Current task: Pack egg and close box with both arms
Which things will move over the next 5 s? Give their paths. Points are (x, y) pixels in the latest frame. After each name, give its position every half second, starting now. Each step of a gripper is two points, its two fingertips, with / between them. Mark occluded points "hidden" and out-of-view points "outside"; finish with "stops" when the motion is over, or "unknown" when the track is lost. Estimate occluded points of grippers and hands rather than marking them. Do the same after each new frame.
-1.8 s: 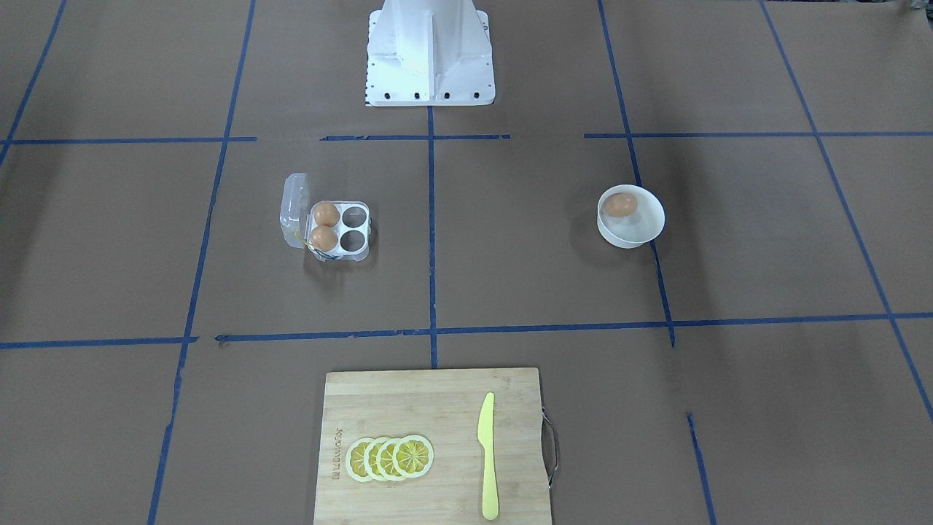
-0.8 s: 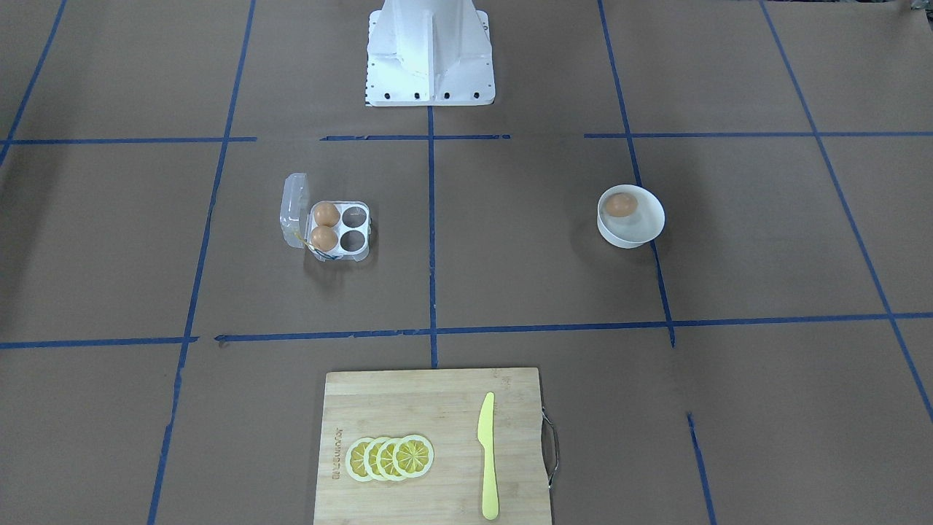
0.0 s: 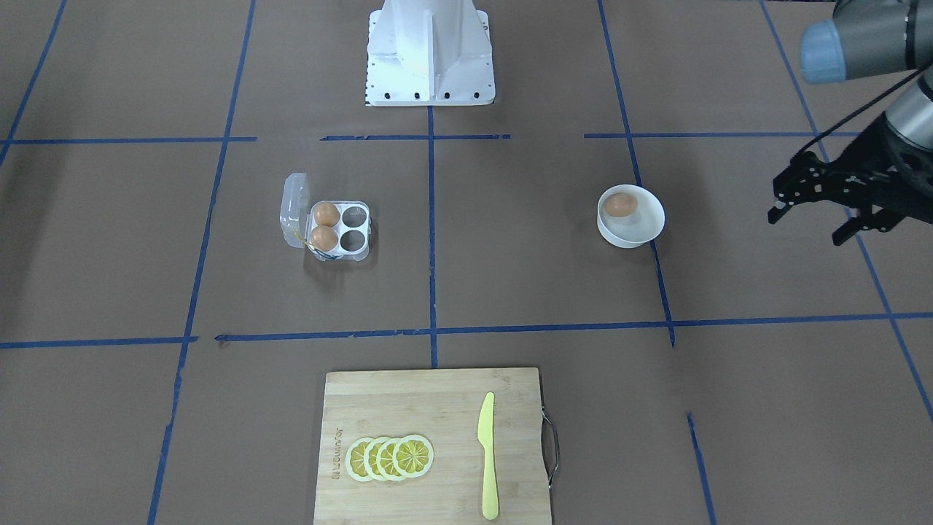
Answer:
robot's left gripper: (833, 242)/(772, 221) (751, 206)/(699, 195) (691, 199)/(648, 193) (643, 203)/(604, 195) (645, 212)/(606, 200) (653, 218)/(614, 206) (652, 218)/(614, 206) (651, 220)/(613, 208) (650, 220)/(612, 208) (644, 216)/(607, 204) (641, 214)/(606, 203)

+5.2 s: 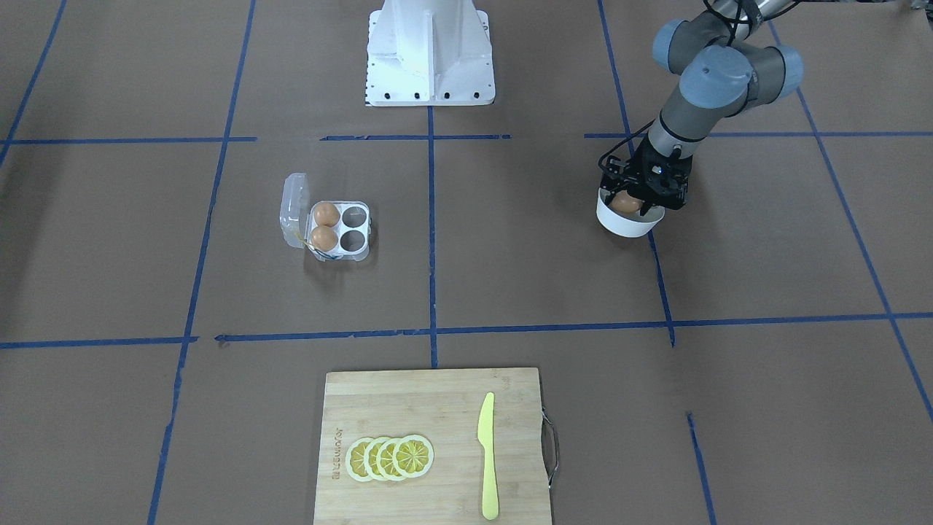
brown egg: (627, 203) (632, 200) (637, 197) (641, 194) (526, 195) (409, 197) (362, 206) (347, 217) (349, 225) (349, 232) (350, 238)
robot's left gripper: (641, 214)/(608, 204) (640, 214)/(609, 204) (642, 210)/(611, 201) (655, 207)/(620, 199) (568, 220)/(532, 208) (422, 214)/(391, 199) (356, 218)/(324, 204) (356, 228)/(323, 215) (366, 231)/(320, 212) (391, 236)/(340, 217) (477, 219)/(421, 204)

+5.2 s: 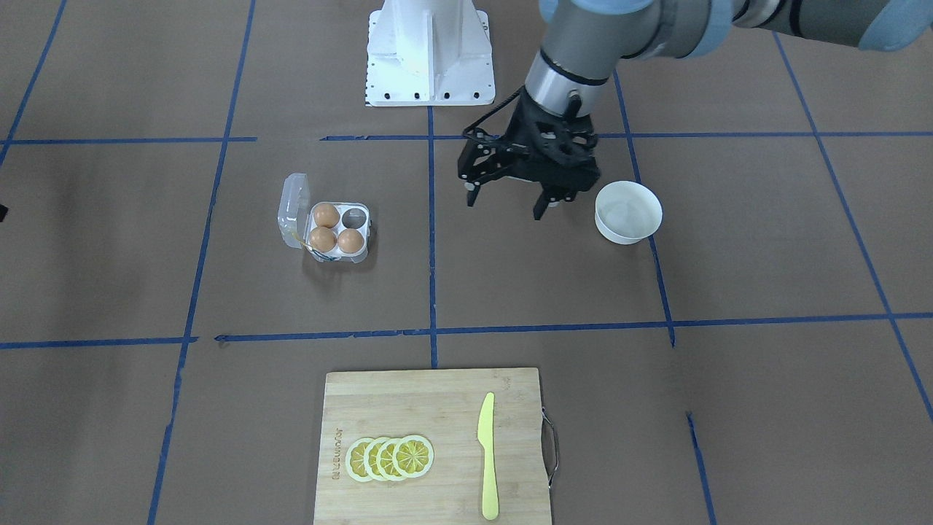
robot's left gripper: (532, 217)/(471, 203) (664, 219)/(592, 205) (694, 223)/(621, 209) (709, 225)/(635, 210) (724, 230)/(652, 214) (845, 235)/(770, 220) outside outside outside outside outside
robot's right gripper: outside (147, 204)/(123, 206) (234, 201)/(234, 201) (327, 206)/(327, 206) (369, 201)/(368, 201) (300, 219)/(249, 223) (48, 225)/outside outside outside outside outside

